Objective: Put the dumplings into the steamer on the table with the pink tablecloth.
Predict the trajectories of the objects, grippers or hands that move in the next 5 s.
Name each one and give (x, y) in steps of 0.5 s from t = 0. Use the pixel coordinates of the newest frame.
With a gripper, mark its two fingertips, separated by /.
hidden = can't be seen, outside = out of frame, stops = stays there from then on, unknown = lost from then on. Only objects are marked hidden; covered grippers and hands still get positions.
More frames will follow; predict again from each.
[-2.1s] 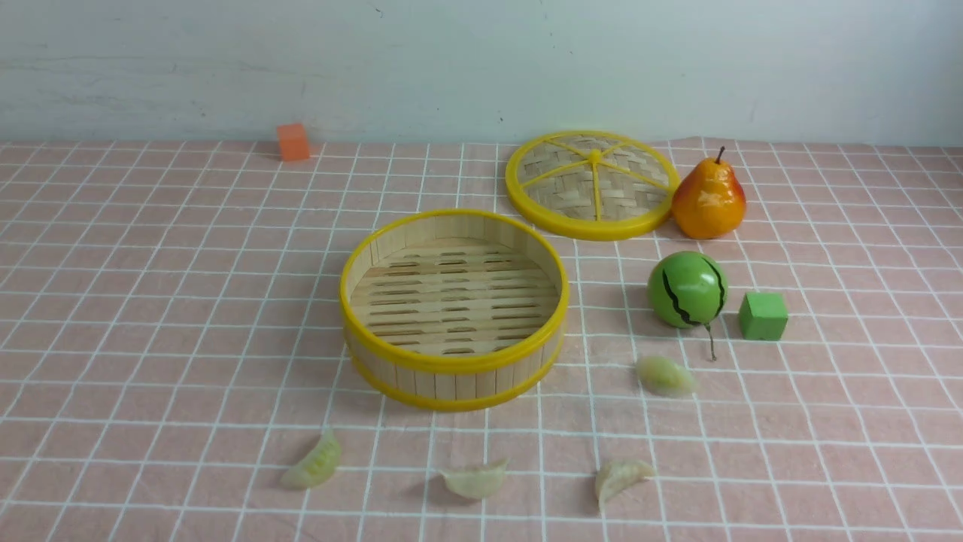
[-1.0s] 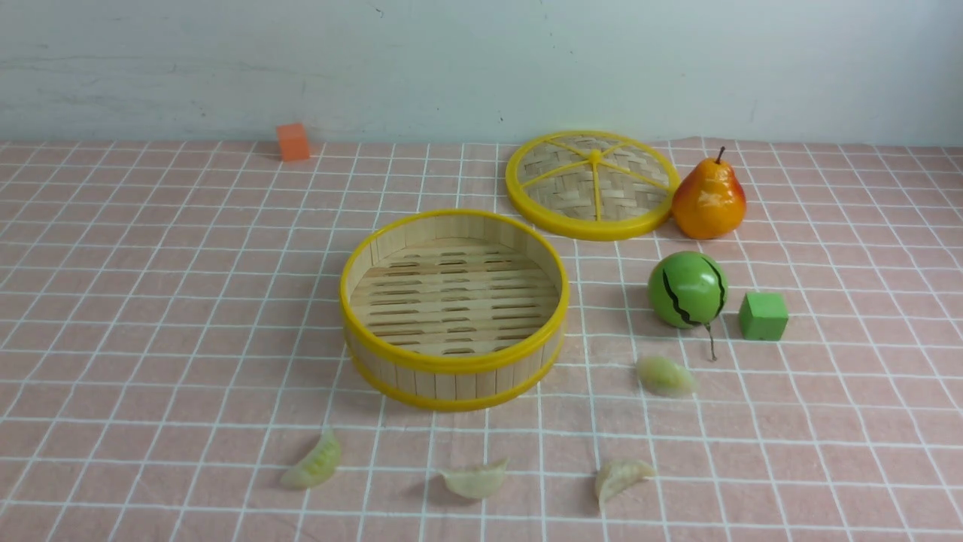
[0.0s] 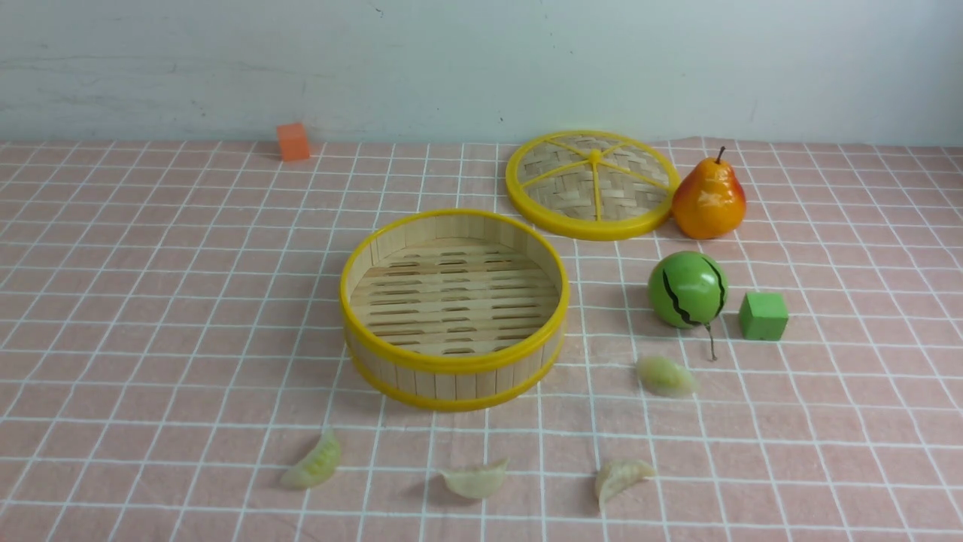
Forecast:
pale green dumpling: (315, 462) (315, 462) (315, 462) (315, 462) (315, 462) (315, 462) (311, 465) (349, 298) (480, 244) (479, 283) (479, 291)
robot's left gripper: outside outside outside/(4, 517) outside (194, 465)/(236, 476) (282, 444)/(334, 477) (318, 448)/(346, 463) (359, 289)/(383, 296) (487, 230)/(510, 233) (484, 282)/(507, 286) (469, 206)/(523, 217)
robot's right gripper: outside outside outside (786, 481)/(786, 481) (717, 504)/(718, 503) (707, 498)/(709, 496) (706, 502)/(708, 500) (706, 505)/(708, 502) outside/(777, 538) outside/(800, 538) (792, 528)/(795, 520)

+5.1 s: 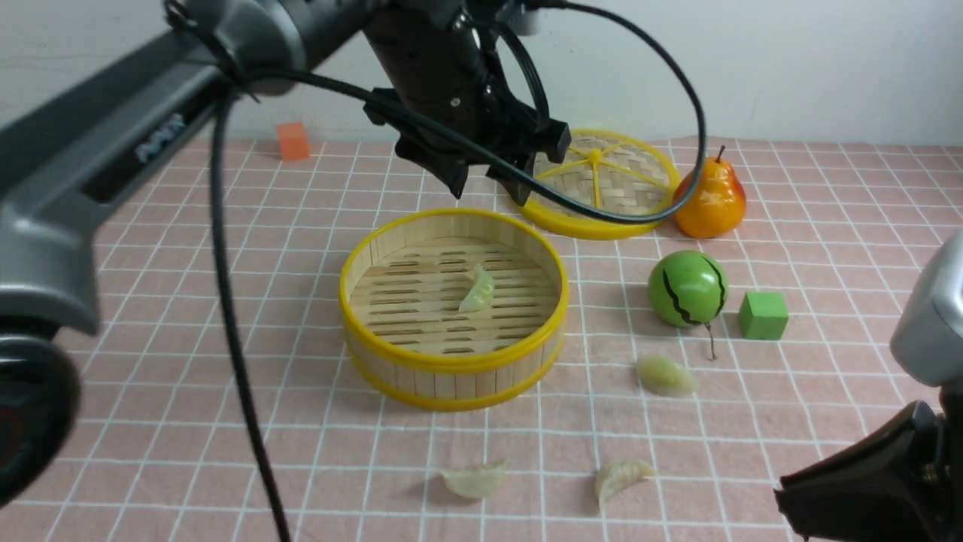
white dumpling: (476, 480) (476, 480) (476, 480) (469, 487) hidden (433, 274) (424, 274) stops
robot's left gripper: (473, 181)/(529, 195) (470, 353)/(499, 407) (484, 450)/(504, 496) (483, 484)/(495, 512) (528, 298)/(553, 316) (440, 254)/(466, 259) (406, 277)/(442, 282) (363, 161)/(402, 165) (291, 93)/(291, 93) (186, 283)/(186, 283) (146, 289)/(146, 289)
robot's right gripper: (787, 512)/(791, 503) (795, 527)/(799, 515) (877, 515)/(883, 498) (873, 489)/(880, 471) (867, 464)/(876, 444) (865, 462)/(875, 441) (823, 465)/(835, 450) (765, 357)/(777, 345) (640, 473)/(674, 435) (567, 521)/(634, 498) (580, 481)/(645, 470)

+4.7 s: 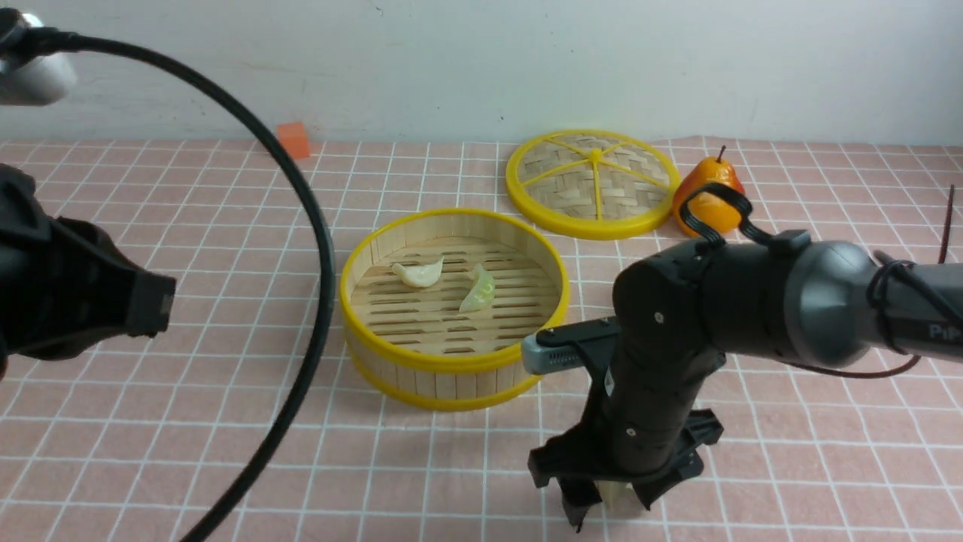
white dumpling: (621, 479) (624, 488) (569, 378) (480, 280) (441, 329) (432, 324) stops
pale green dumpling: hidden hidden (665, 375) (665, 375) (665, 375) (665, 375) (665, 375) (668, 378) (603, 347) (538, 316) (501, 321)
robot's left gripper: (159, 302)/(159, 302) (148, 283)/(148, 283) (148, 283)/(148, 283) (151, 283)/(151, 283) (152, 279)/(152, 279) (149, 278)/(149, 278) (148, 278)/(150, 279) (148, 277)/(151, 277) (146, 280)/(151, 280) (144, 282)/(152, 283) (141, 291)/(150, 293)
robot's right gripper: (567, 516)/(632, 498) (585, 478)/(641, 469) (549, 420)/(572, 412) (443, 269)/(466, 262) (413, 324)/(433, 315) (450, 315)/(501, 282) (622, 298)/(670, 265) (656, 381)/(694, 348) (654, 392)/(672, 376) (524, 294)/(545, 280) (485, 332)/(505, 319)

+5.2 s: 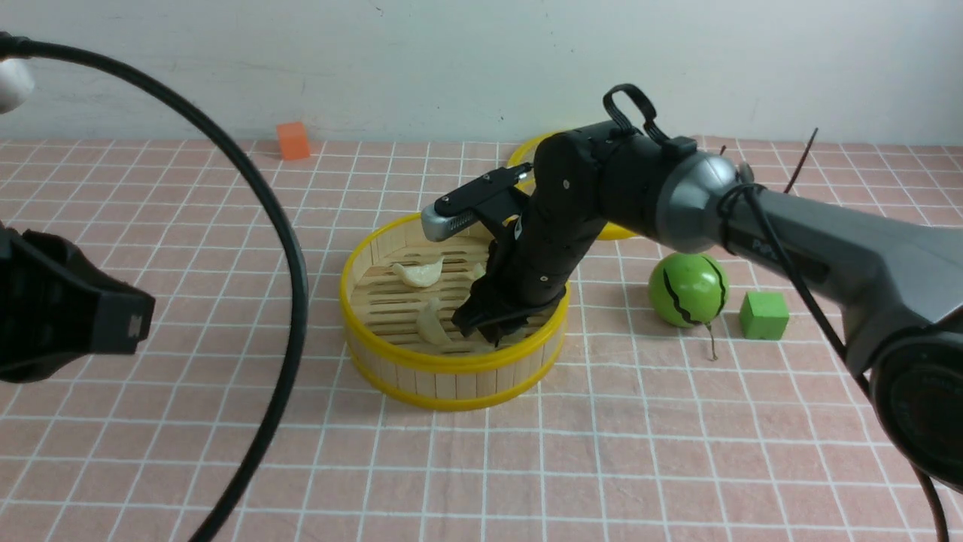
robot's left gripper: (133, 311)/(142, 312) (14, 496)/(23, 499) outside outside outside stops
robot's right gripper: (485, 334)/(506, 319) (525, 219)/(565, 195) (663, 222)/(663, 222) (838, 341)/(838, 340) (882, 458)/(883, 455) outside outside outside outside outside outside

